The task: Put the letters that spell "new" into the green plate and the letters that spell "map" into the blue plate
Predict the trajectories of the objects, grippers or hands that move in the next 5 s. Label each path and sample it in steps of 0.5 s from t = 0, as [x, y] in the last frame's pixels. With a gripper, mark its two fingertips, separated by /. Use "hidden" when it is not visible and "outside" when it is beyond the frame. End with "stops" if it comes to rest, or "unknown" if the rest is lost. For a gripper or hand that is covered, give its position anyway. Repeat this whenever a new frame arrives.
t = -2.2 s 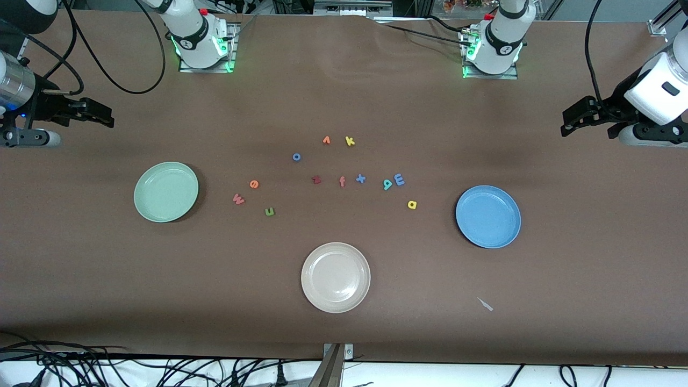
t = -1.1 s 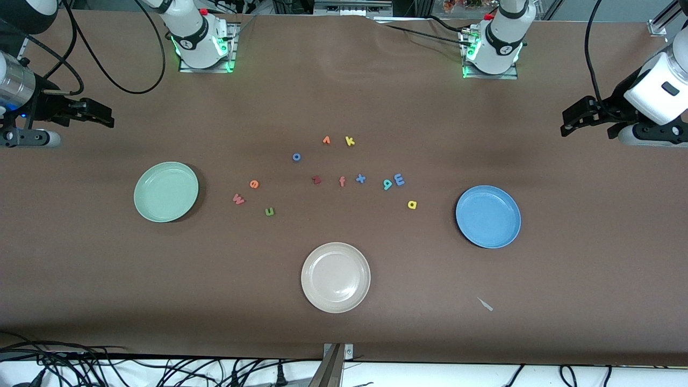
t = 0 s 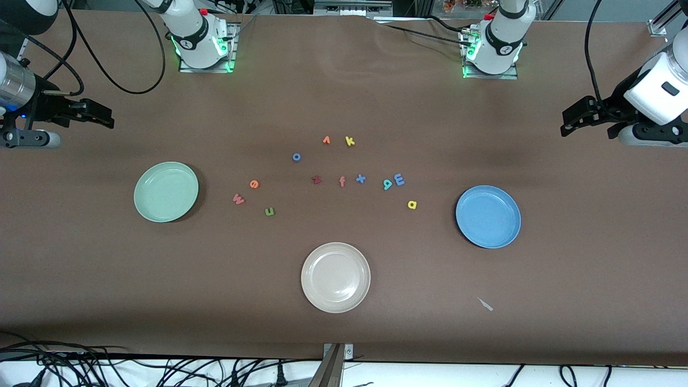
robot's right gripper: [71, 124]/[111, 125] [71, 124]/[111, 125] [71, 124]/[111, 125] [71, 124]/[111, 125] [71, 124]/[112, 125] [71, 124]/[112, 125] [72, 124]/[112, 125] [72, 124]/[112, 125] [72, 124]/[112, 125] [72, 124]/[112, 125] [88, 131]/[127, 131]

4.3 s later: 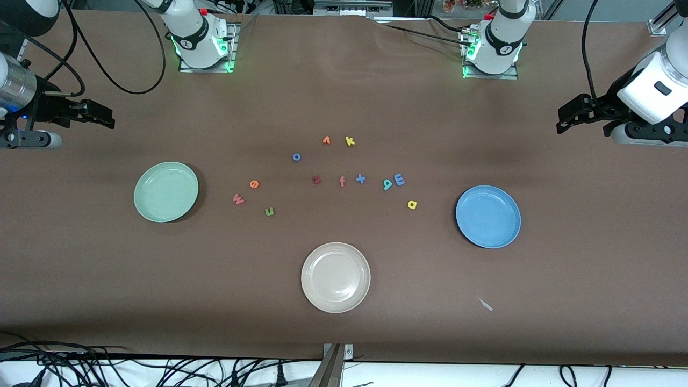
robot's left gripper: [559, 129]/[602, 131] [559, 129]/[602, 131] [559, 129]/[602, 131] [560, 129]/[603, 131] [561, 129]/[603, 131] [548, 148]/[588, 149] [497, 185]/[533, 188] [441, 195]/[474, 194] [401, 196]/[430, 195] [406, 202]/[431, 203] [403, 197]/[419, 199]
robot's right gripper: [72, 124]/[112, 125] [76, 127]/[116, 127] [118, 145]/[156, 141] [149, 175]/[185, 170] [188, 199]/[219, 191] [203, 208]/[231, 197] [212, 210]/[238, 197] [214, 208]/[239, 195] [222, 205]/[246, 191] [226, 203]/[244, 190] [230, 202]/[242, 193]

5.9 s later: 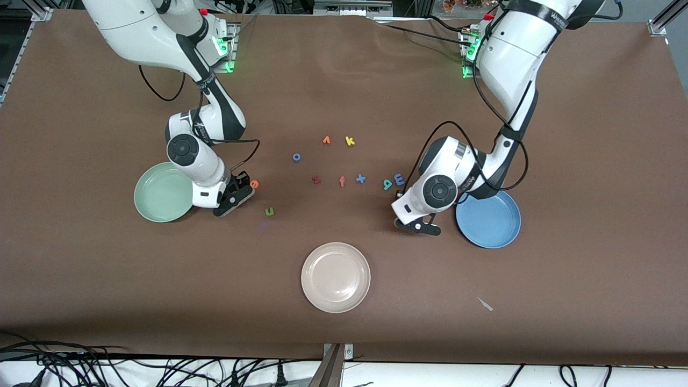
robot's left gripper: [410, 200]/[418, 202] [457, 189]/[466, 191] [477, 198]/[485, 200] [467, 200]/[491, 207] [417, 180]/[446, 187] [383, 166]/[411, 173] [387, 166]/[415, 170] [401, 179]/[421, 176] [399, 178]/[419, 174] [400, 181]/[416, 176] [398, 181]/[414, 176]
robot's right gripper: [232, 202]/[243, 194] [234, 202]/[242, 196] [235, 202]/[242, 197] [219, 205]/[226, 201] [170, 194]/[178, 191] [154, 189]/[169, 185] [164, 189]/[193, 186] [209, 183]/[236, 189] [243, 181]/[267, 190] stops

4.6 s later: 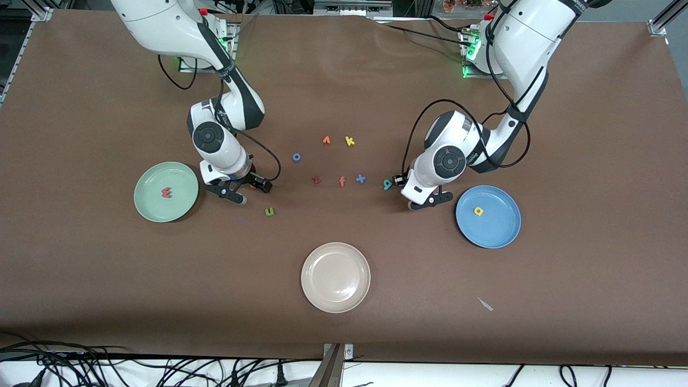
orange letter e: hidden hidden [254, 184] [254, 184] [238, 186] [200, 189] [167, 191] [175, 193] hidden [175, 193] [175, 193]
robot's left gripper: [400, 181]/[416, 176] [398, 181]/[413, 176] [396, 182]/[409, 178] [401, 177]/[408, 175] [441, 179]/[449, 179] [481, 198]/[490, 200] [488, 204]/[510, 213] [436, 191]/[465, 199] [388, 167]/[414, 180] [384, 175]/[404, 190] [382, 176]/[400, 189]
robot's right gripper: [244, 181]/[265, 190] [247, 180]/[263, 187] [250, 181]/[261, 185] [252, 182]/[259, 184] [243, 181]/[251, 184] [193, 185]/[202, 185] [162, 188]/[171, 186] [156, 190]/[181, 187] [202, 196]/[231, 194] [234, 203]/[262, 199] [250, 211]/[278, 204]

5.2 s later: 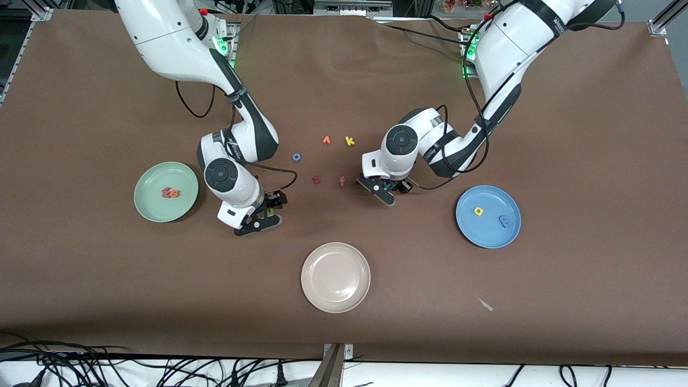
green letter n: [270, 212] [270, 212] hidden hidden hidden [182, 186] stops
teal letter p: [387, 184] hidden hidden hidden hidden [503, 232] stops
robot's left gripper: [385, 179]/[396, 188] [407, 190]/[414, 195] [464, 201]/[472, 206] [476, 207]/[501, 221] [515, 187]/[554, 201] [558, 160]/[601, 168] [560, 131]/[603, 135] [553, 135]/[596, 140] stops
robot's right gripper: [253, 214]/[279, 206] [261, 215]/[277, 210] [266, 216]/[273, 213] [230, 209]/[238, 207] [171, 192]/[180, 192] [155, 190]/[177, 191] [153, 176]/[186, 176] [153, 171]/[187, 170] [113, 159]/[151, 157] [71, 127]/[113, 127] [66, 130]/[107, 131]

